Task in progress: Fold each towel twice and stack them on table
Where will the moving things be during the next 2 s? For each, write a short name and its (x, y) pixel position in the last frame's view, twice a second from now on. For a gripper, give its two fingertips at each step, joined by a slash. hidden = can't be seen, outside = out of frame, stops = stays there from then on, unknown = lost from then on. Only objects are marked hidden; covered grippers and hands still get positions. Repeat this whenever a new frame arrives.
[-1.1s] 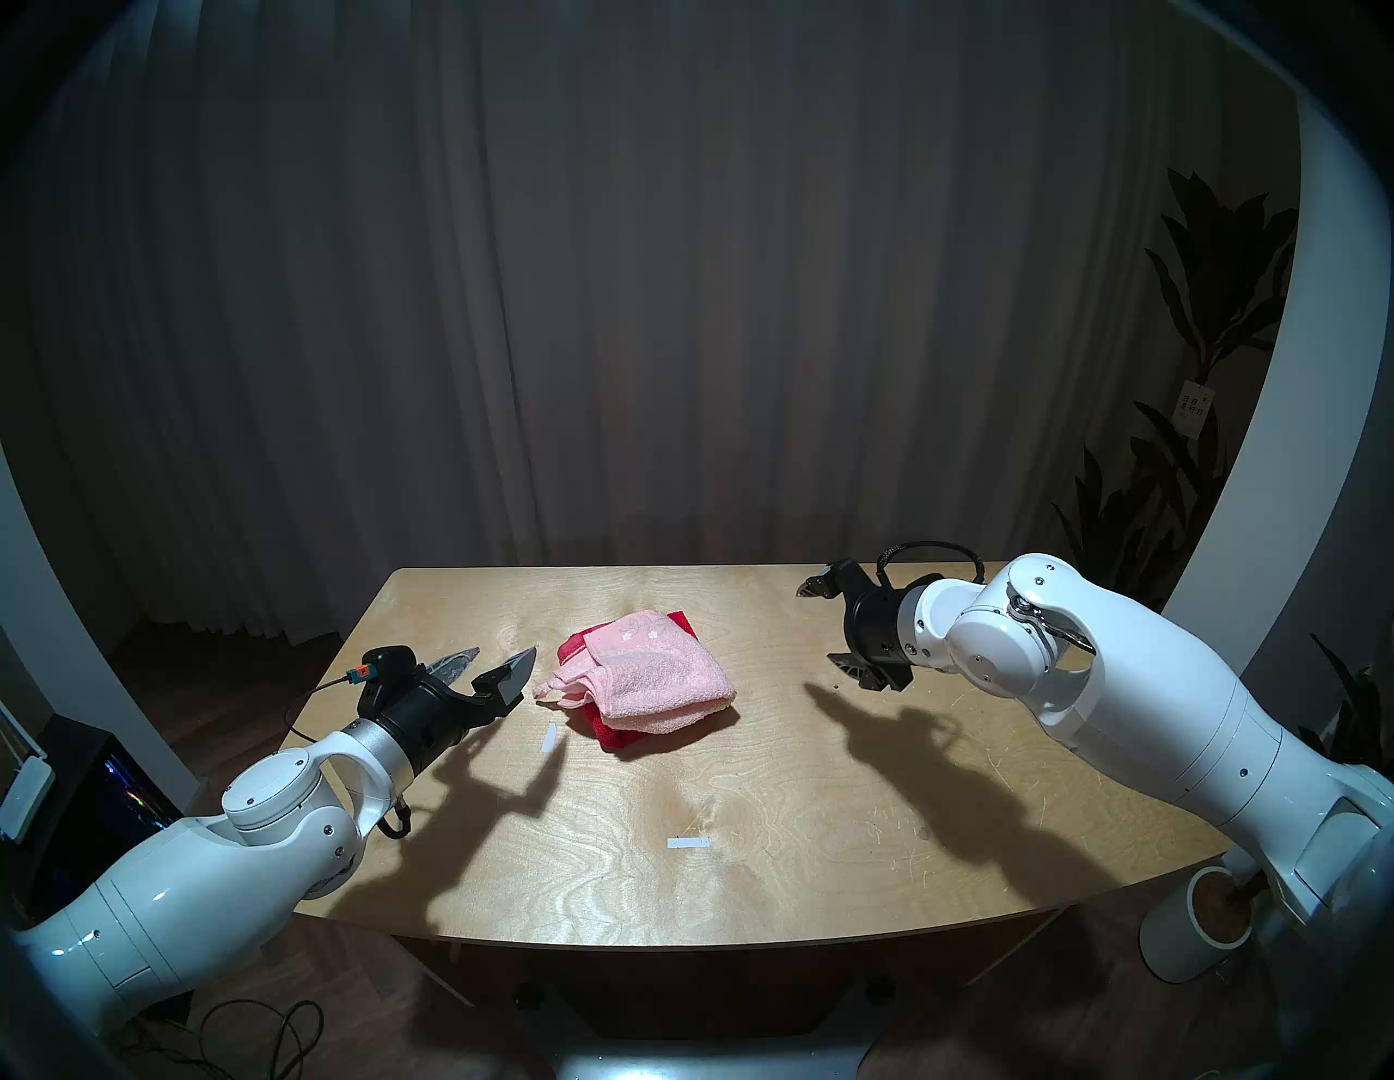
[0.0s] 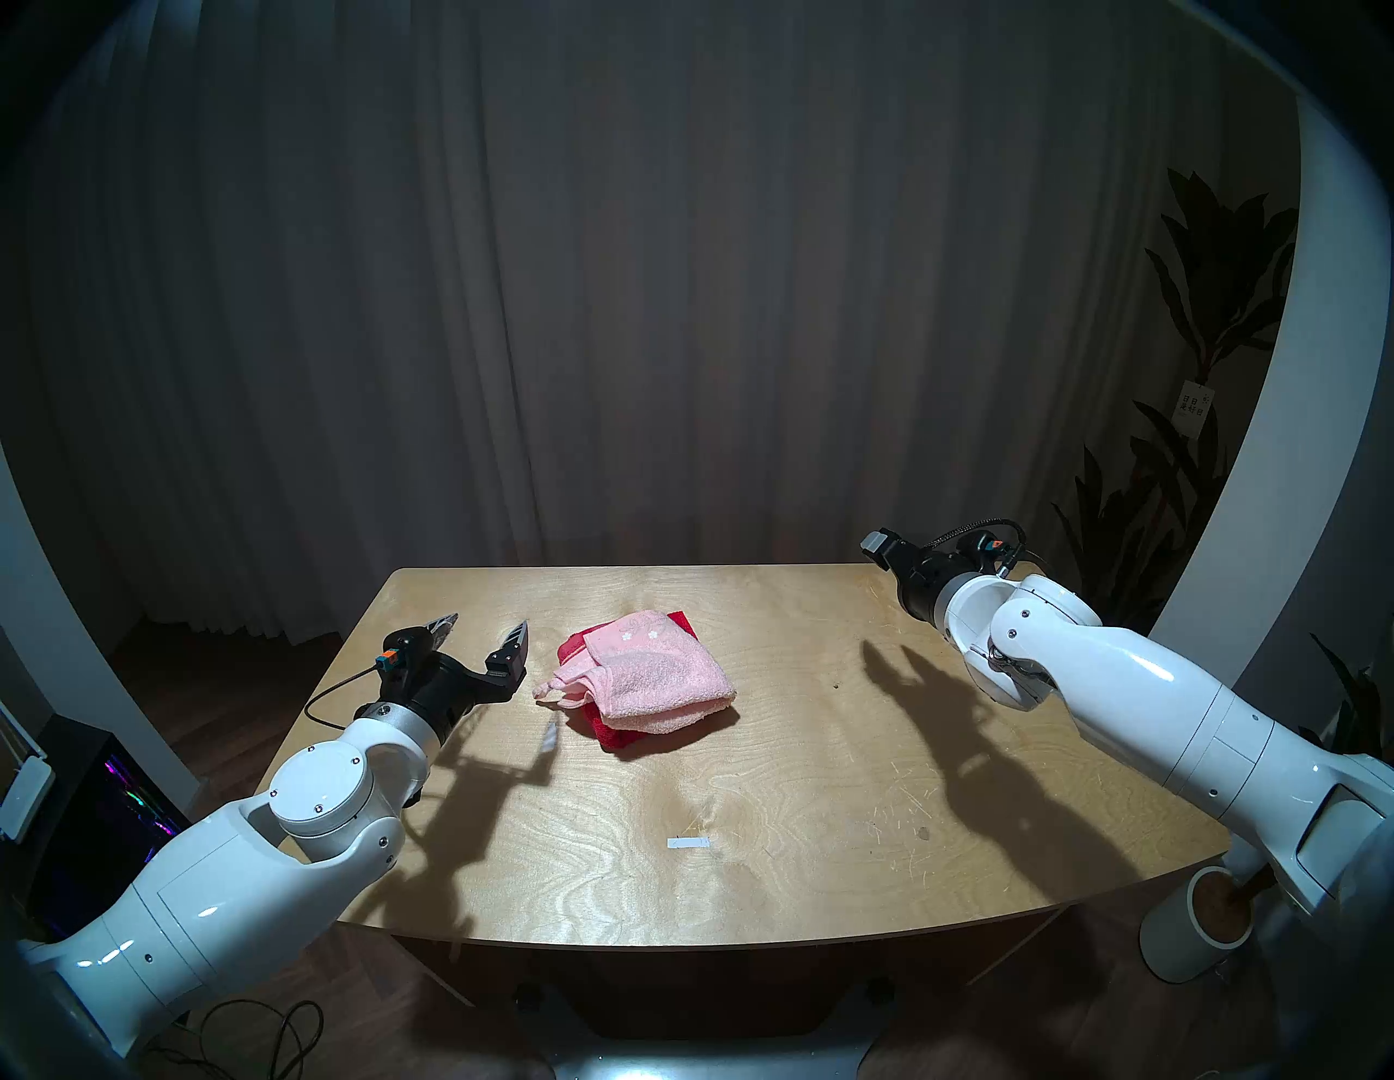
robot's left gripper: (462, 618)/(523, 625) (467, 614)/(530, 623) (472, 602)/(534, 616) (465, 589)/(528, 604) (489, 576)/(550, 597)
robot's right gripper: (902, 576)/(865, 541) (886, 570)/(845, 548) (897, 530)/(856, 514) (887, 552)/(852, 530) (913, 542)/(873, 527)

